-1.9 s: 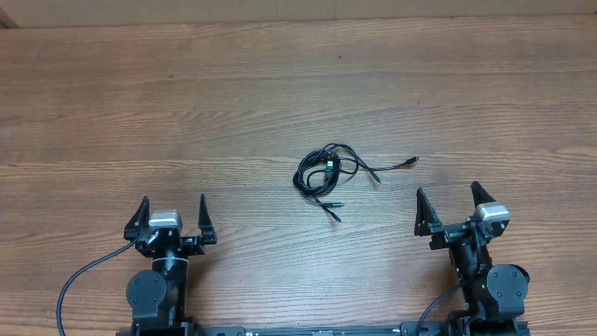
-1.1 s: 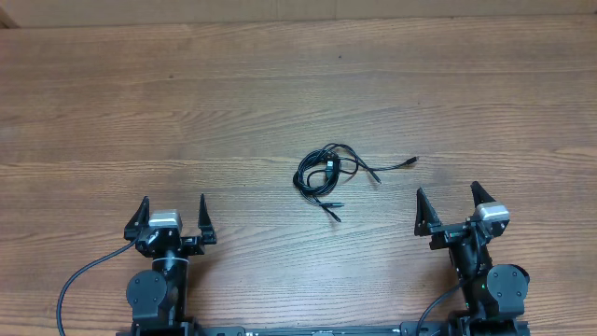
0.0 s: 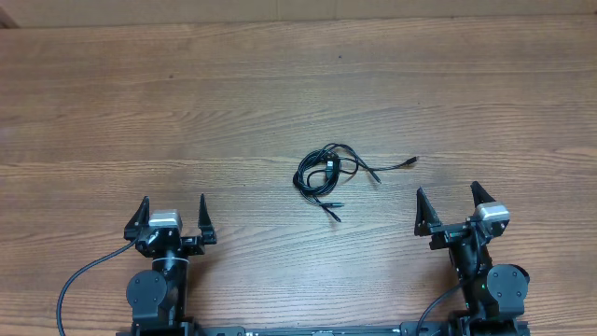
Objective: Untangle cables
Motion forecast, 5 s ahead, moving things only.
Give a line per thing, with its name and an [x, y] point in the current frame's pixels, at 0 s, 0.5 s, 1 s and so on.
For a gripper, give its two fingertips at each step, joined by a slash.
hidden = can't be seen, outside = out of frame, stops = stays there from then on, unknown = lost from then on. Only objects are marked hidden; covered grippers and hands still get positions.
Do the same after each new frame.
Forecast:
robot's left gripper: [150, 199]/[201, 196] [150, 199]/[201, 196] [150, 199]/[201, 196] [150, 199]/[201, 196] [151, 199]/[202, 196] [156, 199]/[200, 192] [173, 198]/[217, 200] [173, 190]/[219, 190] [220, 169]/[258, 172] [252, 167]/[282, 164] [244, 171]/[286, 156]

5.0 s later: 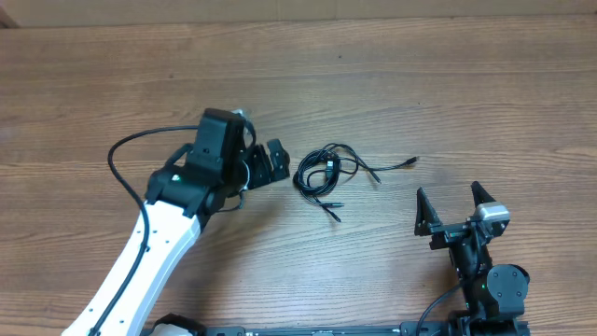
tangled black cable bundle: [330, 174] [330, 174] [332, 172] [326, 175] [314, 181] [310, 182] [305, 183] [305, 185] [313, 194] [323, 205] [334, 217]
robot's left gripper: [244, 171]/[286, 156] [278, 174]/[306, 154] [293, 195]/[310, 179] [296, 188]/[298, 186] [281, 185]/[282, 184] [273, 169]/[273, 169] [273, 167]/[273, 167] [273, 170]/[273, 170] [283, 174]/[284, 174] [300, 180]/[300, 180] [314, 186]/[314, 186]
robot's right gripper: [423, 190]/[472, 184] [423, 190]/[472, 184] [423, 190]/[472, 184] [423, 190]/[472, 184] [423, 190]/[472, 184] [423, 190]/[472, 184] [387, 217]/[402, 207] [379, 232]/[387, 220] [379, 219]/[394, 217] [374, 201]/[390, 190] [364, 198]/[371, 194]

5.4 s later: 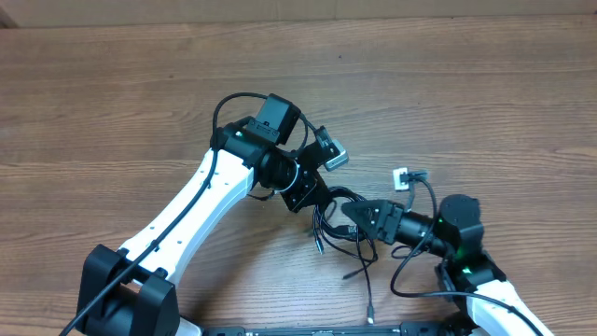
tangled black cable bundle: [342, 227] [339, 227] [310, 194] [297, 192] [288, 190] [290, 187] [289, 185] [290, 188] [304, 184] [314, 191] [318, 199]
robot's left gripper: [328, 198]/[329, 198] [321, 193]/[321, 193] [280, 171]/[280, 171] [272, 177]/[281, 173] [254, 187]/[290, 168] [244, 192]/[257, 178] [249, 181]/[258, 171] [254, 188]/[254, 188] [281, 178]/[281, 177] [295, 190]/[295, 190] [299, 204]/[299, 204]
robot's right gripper: [344, 207]/[347, 206] [345, 211]/[345, 211] [345, 223]/[347, 224] [341, 224]/[353, 230] [345, 227]/[366, 241] [350, 225]/[376, 242] [351, 225]/[377, 242] [347, 227]/[369, 242] [333, 228]/[343, 241] [324, 223]/[331, 239] [330, 210]/[334, 222]

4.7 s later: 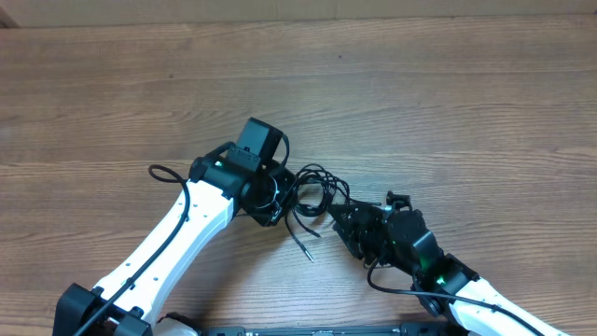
tangled black cable bundle: [316, 197] [319, 200] [330, 203] [336, 206] [304, 210] [296, 212] [307, 210] [332, 201] [346, 199] [343, 208] [340, 216]
robot's left gripper: [295, 201]/[295, 201] [300, 205]/[300, 205] [315, 215]/[316, 214] [321, 217]/[321, 216] [268, 208]/[268, 208] [260, 212]/[260, 212] [283, 211]/[284, 211] [314, 210]/[315, 210] [347, 194]/[347, 194] [332, 209]/[332, 209] [281, 231]/[315, 205]
robot's right gripper: [331, 210]/[336, 224] [328, 212]/[332, 225] [332, 213]/[333, 221] [341, 223]/[341, 224] [370, 241]/[370, 241] [366, 221]/[375, 244] [362, 210]/[375, 246] [362, 210]/[375, 246] [362, 210]/[375, 246] [360, 209]/[373, 244] [347, 228]/[364, 264]

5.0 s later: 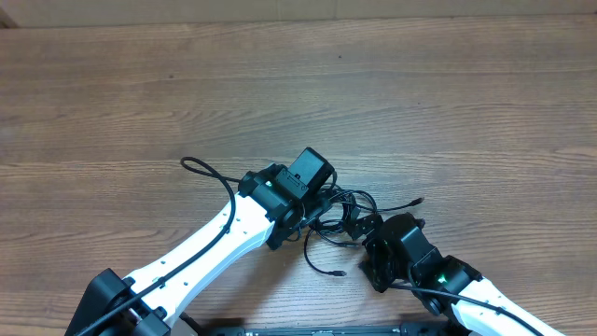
tangled black cable bundle: [340, 216] [340, 217] [341, 217] [343, 212] [345, 207] [350, 200] [371, 190] [341, 177] [336, 180] [340, 197] [346, 213]
robot's left gripper: [281, 231]/[315, 205] [282, 225]/[302, 207] [296, 226]/[313, 210] [315, 214]/[318, 211] [309, 216]/[309, 216] [324, 202]/[324, 202] [350, 190]/[351, 190] [310, 172]/[310, 171] [311, 174]/[311, 174] [323, 186]/[323, 186] [330, 203]/[330, 203]
robot's right gripper: [347, 228]/[364, 264] [342, 231]/[360, 252] [343, 229]/[361, 250] [347, 229]/[365, 251] [347, 228]/[364, 250] [343, 227]/[359, 248] [350, 230]/[364, 248] [331, 241]/[359, 258] [330, 227]/[357, 230] [344, 207]/[368, 223] [358, 218]/[365, 224]

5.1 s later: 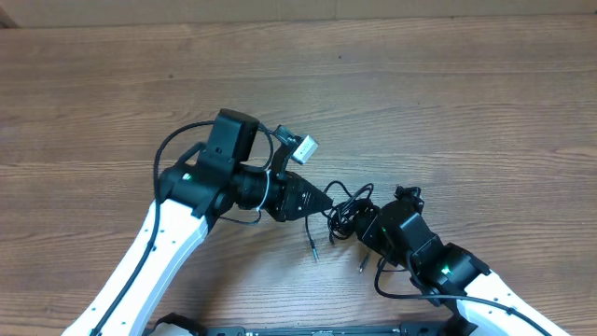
robot's left gripper: [329, 202]/[329, 202] [296, 185]/[296, 185] [256, 151]/[256, 151] [244, 162]/[244, 162] [239, 175]/[242, 173] [264, 184]/[277, 180] [298, 188]/[308, 185] [320, 204]/[334, 199] [319, 203]/[326, 200] [316, 198]/[318, 197] [323, 165]/[343, 162]
robot's right gripper: [361, 219]/[363, 222] [364, 222]/[364, 222] [373, 226]/[374, 227] [371, 222]/[380, 228] [367, 219]/[383, 230] [360, 211]/[390, 233] [364, 212]/[398, 235] [364, 214]/[398, 237] [364, 214]/[398, 237] [365, 214]/[400, 237] [387, 217]/[424, 242]

